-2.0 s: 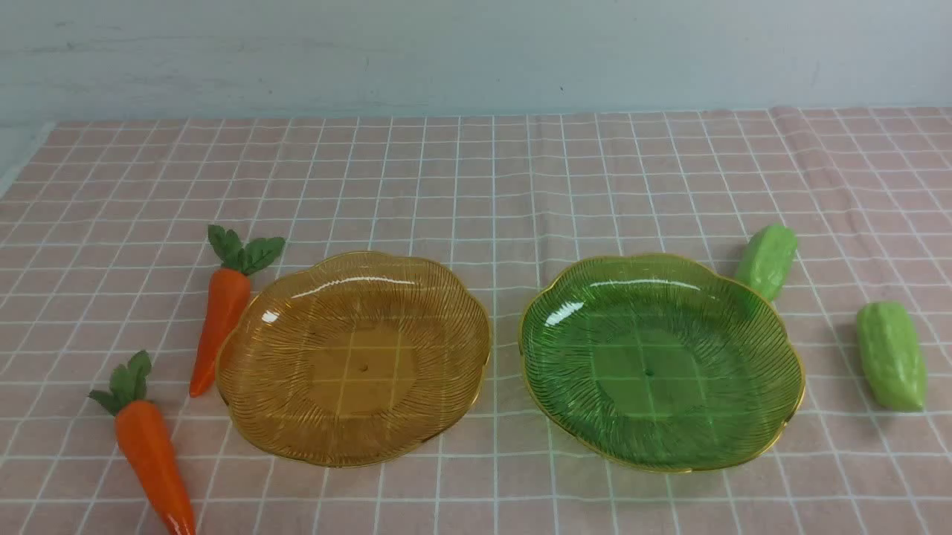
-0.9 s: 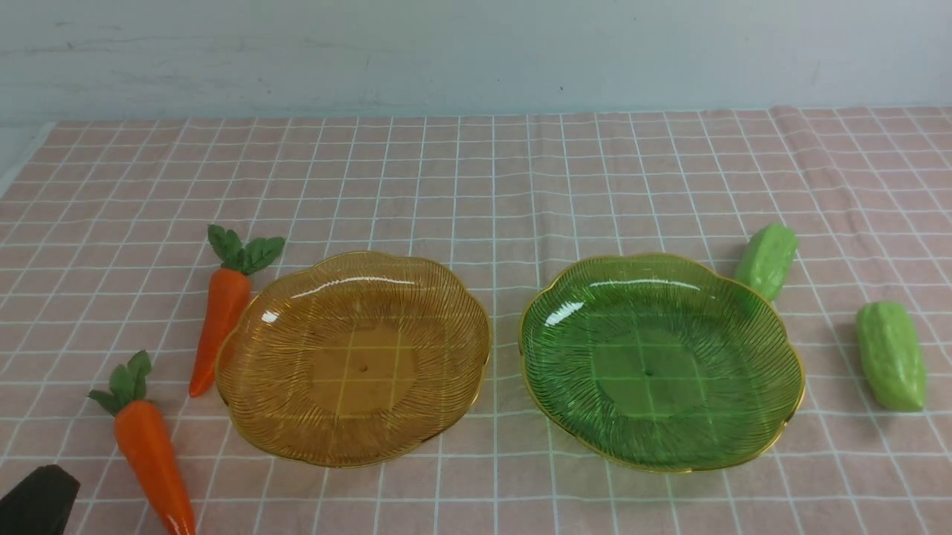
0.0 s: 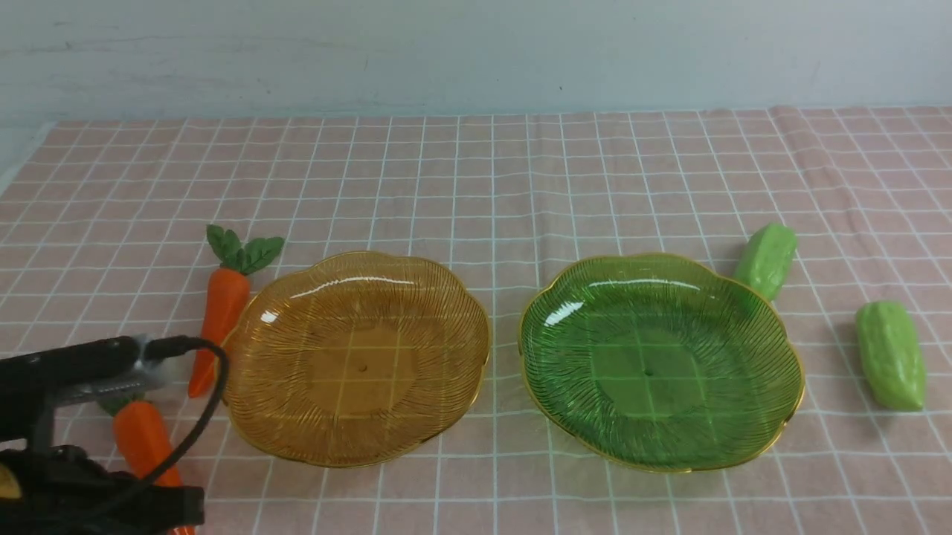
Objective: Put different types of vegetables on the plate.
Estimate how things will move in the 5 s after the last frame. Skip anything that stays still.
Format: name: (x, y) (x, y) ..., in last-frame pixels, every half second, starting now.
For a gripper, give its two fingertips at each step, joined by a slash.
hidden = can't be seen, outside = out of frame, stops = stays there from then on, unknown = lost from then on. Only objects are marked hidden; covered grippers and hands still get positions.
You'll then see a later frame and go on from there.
orange carrot: (147, 443) (147, 443) (153, 449) (178, 414) (302, 307) (330, 360) stops
orange carrot: (226, 306) (226, 306) (226, 306) (226, 306) (226, 306) (226, 306) (222, 296) (211, 272) (342, 272) (380, 346) (381, 361)
green gourd: (890, 355) (890, 355) (890, 355) (890, 355) (890, 355) (890, 355) (890, 355) (890, 355) (890, 355) (890, 355) (865, 336)
robot's left gripper: (138, 468)/(138, 468) (131, 470)/(184, 450) (154, 418)/(179, 409) (307, 330)/(333, 328) (249, 276)/(299, 269) (219, 295)/(259, 292) (230, 217)/(254, 215) (412, 302)/(436, 304) (375, 334)/(421, 340) (358, 301)/(380, 306) (309, 198)/(309, 198)
robot's right gripper: outside (941, 379)/(941, 379) (942, 373)/(942, 373) (943, 371)/(943, 371) (940, 382)/(940, 382) (939, 385)/(939, 385) outside (908, 324)/(945, 331) (856, 342)/(933, 354) (871, 318)/(923, 329) (692, 266)/(738, 271)

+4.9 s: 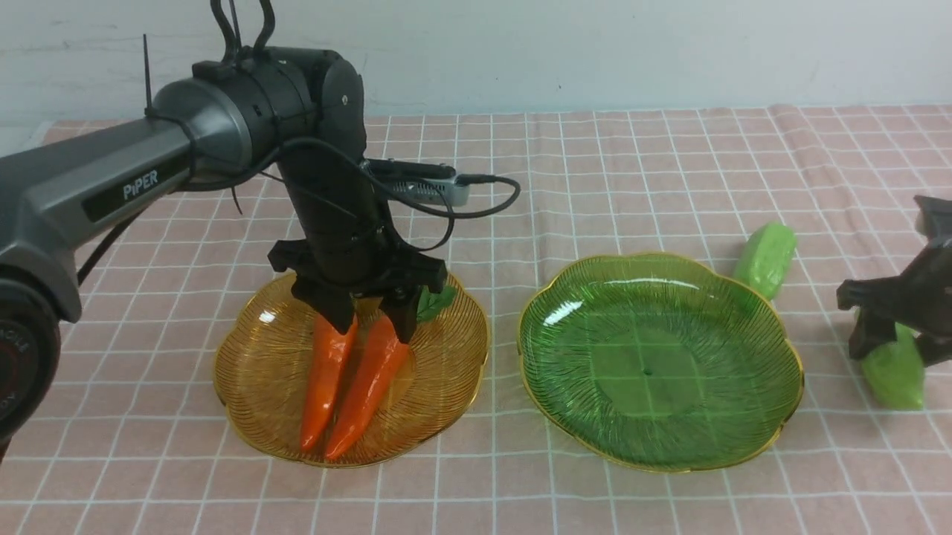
green gourd: (890, 355) (769, 259) (635, 336) (632, 340) (632, 340) (632, 340) (632, 340) (625, 341) stops
green gourd: (765, 265) (765, 265) (765, 265) (766, 265) (765, 270) (739, 281) (713, 291) (708, 326) (719, 344) stops
robot's left gripper: (316, 209)/(316, 209) (279, 158)/(279, 158) (248, 122)/(248, 122) (211, 87)/(211, 87) (146, 48)/(146, 48) outside outside outside outside outside outside
robot's right gripper: (727, 258)/(774, 264) (641, 291)/(704, 295) (754, 199)/(822, 216) (737, 264)/(795, 282) (782, 137)/(827, 149) (711, 221)/(757, 225) (694, 290)/(755, 289) (810, 107)/(830, 106) outside outside outside

